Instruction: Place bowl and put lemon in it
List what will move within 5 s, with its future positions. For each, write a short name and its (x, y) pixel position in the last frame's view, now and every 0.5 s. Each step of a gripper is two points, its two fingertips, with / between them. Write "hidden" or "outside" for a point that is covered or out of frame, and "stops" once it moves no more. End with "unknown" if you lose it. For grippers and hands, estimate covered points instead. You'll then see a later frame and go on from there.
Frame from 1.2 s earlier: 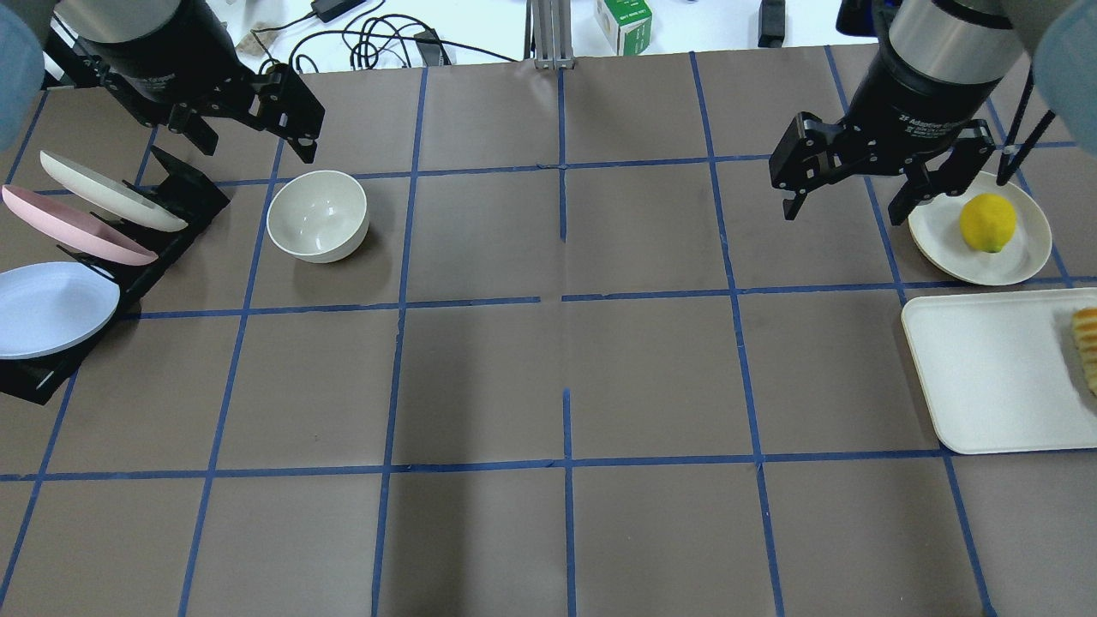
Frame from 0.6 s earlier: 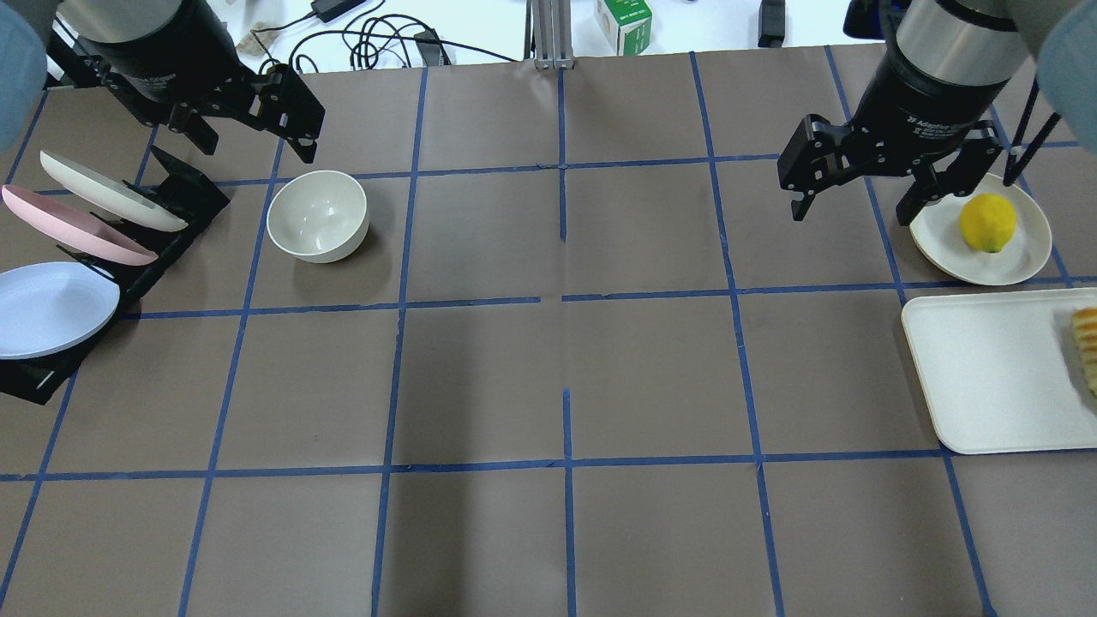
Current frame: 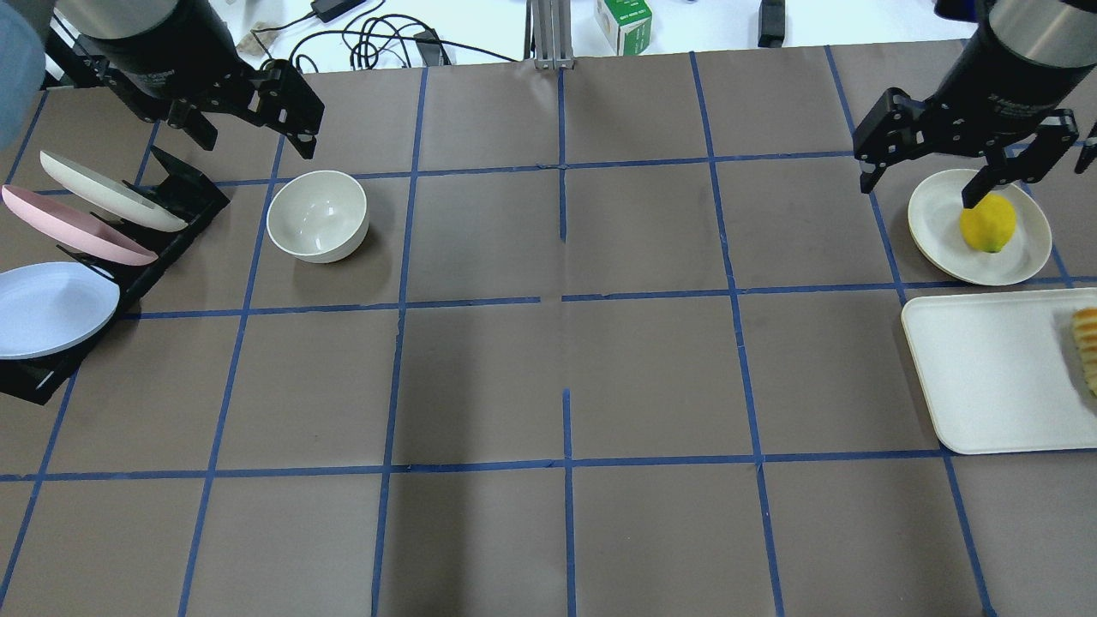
white bowl: (317, 216) (317, 216) (317, 216) (317, 216) (317, 216) (317, 216) (313, 218) (309, 221) (393, 235) (493, 252) (562, 271)
yellow lemon: (987, 223) (987, 223) (987, 223) (987, 223) (987, 223) (987, 223) (987, 223) (987, 223) (988, 215) (990, 206) (974, 190)
robot's left gripper: (218, 143)/(308, 150) (236, 151)/(323, 158) (260, 168)/(344, 159) (231, 190)/(305, 177) (232, 200)/(296, 195) (232, 217)/(288, 217) (259, 234)/(281, 232) (265, 226)/(265, 226) (323, 216)/(323, 216) (467, 243)/(467, 243) (512, 284)/(512, 284)
robot's right gripper: (867, 188)/(961, 202) (943, 171)/(1030, 185) (988, 178)/(1064, 182) (996, 193)/(1064, 189) (984, 204)/(1049, 199) (977, 209)/(1039, 203) (969, 217)/(1030, 212) (968, 226)/(1015, 224) (982, 226)/(1019, 225) (981, 214)/(1020, 214) (966, 192)/(1009, 193)

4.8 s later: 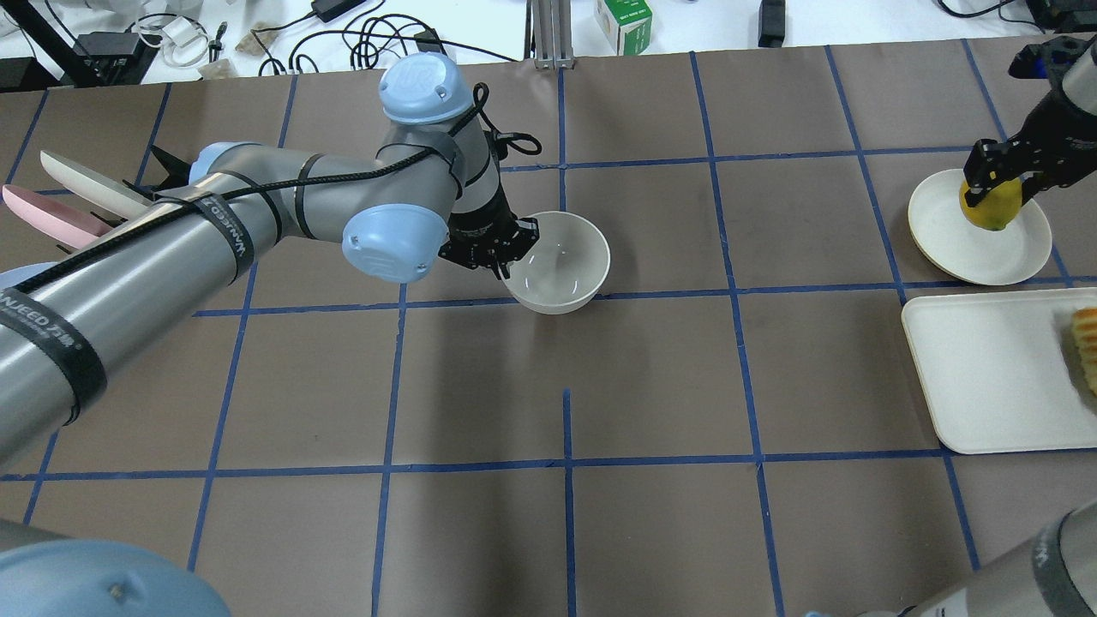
white bowl: (555, 262) (571, 281) stops
yellow lemon: (991, 201) (929, 178) (785, 178) (675, 202) (603, 238) (574, 269) (570, 283) (569, 288) stops
robot's left gripper: (502, 271)/(502, 271) (522, 292)/(522, 292) (483, 275)/(531, 267) (365, 205)/(445, 194) (272, 181)/(350, 179) (270, 179)/(353, 166) (282, 187)/(367, 174) stops
robot's right gripper: (972, 201)/(1014, 202) (909, 176)/(953, 173) (763, 179)/(807, 177) (656, 203)/(699, 201) (578, 240)/(617, 237) (549, 274)/(587, 270) (551, 286)/(588, 281) (552, 291)/(591, 285) (547, 284)/(609, 276) (598, 239)/(670, 234) (741, 204)/(830, 205)

